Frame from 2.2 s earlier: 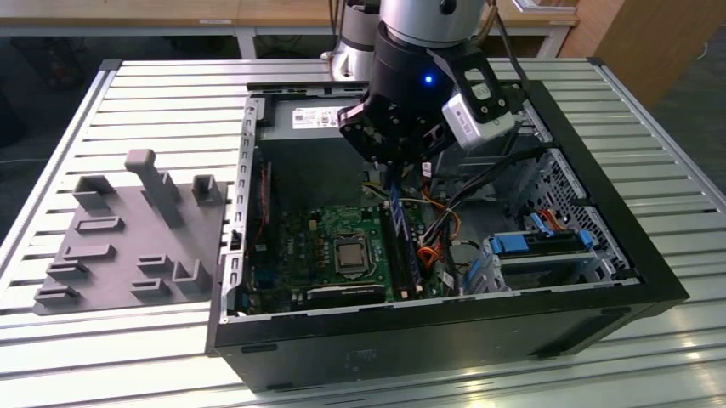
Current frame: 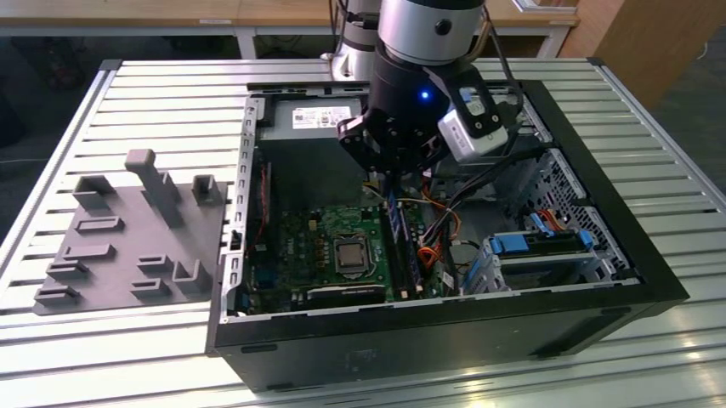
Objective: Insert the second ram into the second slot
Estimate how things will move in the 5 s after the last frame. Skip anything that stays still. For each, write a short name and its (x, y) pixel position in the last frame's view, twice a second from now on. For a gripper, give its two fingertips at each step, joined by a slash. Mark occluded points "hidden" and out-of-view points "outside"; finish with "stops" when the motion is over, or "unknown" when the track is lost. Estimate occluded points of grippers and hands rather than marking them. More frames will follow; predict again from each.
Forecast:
gripper: (392, 192)/(389, 192) (391, 194)/(388, 194) (391, 196)/(388, 196) (390, 199)/(388, 200) (390, 202)/(387, 202) stops

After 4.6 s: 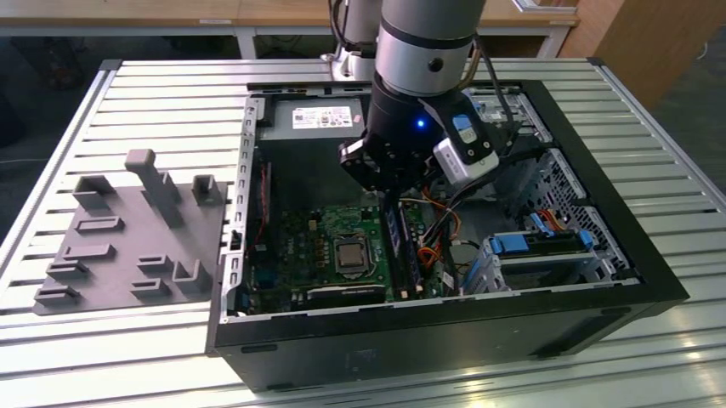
blue RAM stick: (395, 230) (395, 230) (395, 231) (395, 232) (395, 234) (394, 236) (394, 237) (394, 240) stops
gripper: (391, 207)/(389, 207) (391, 207)/(388, 208) (391, 209)/(388, 209) (391, 211)/(388, 211) (390, 213)/(388, 213) (390, 215)/(387, 215) (389, 218)/(386, 218) (388, 222)/(385, 222) stops

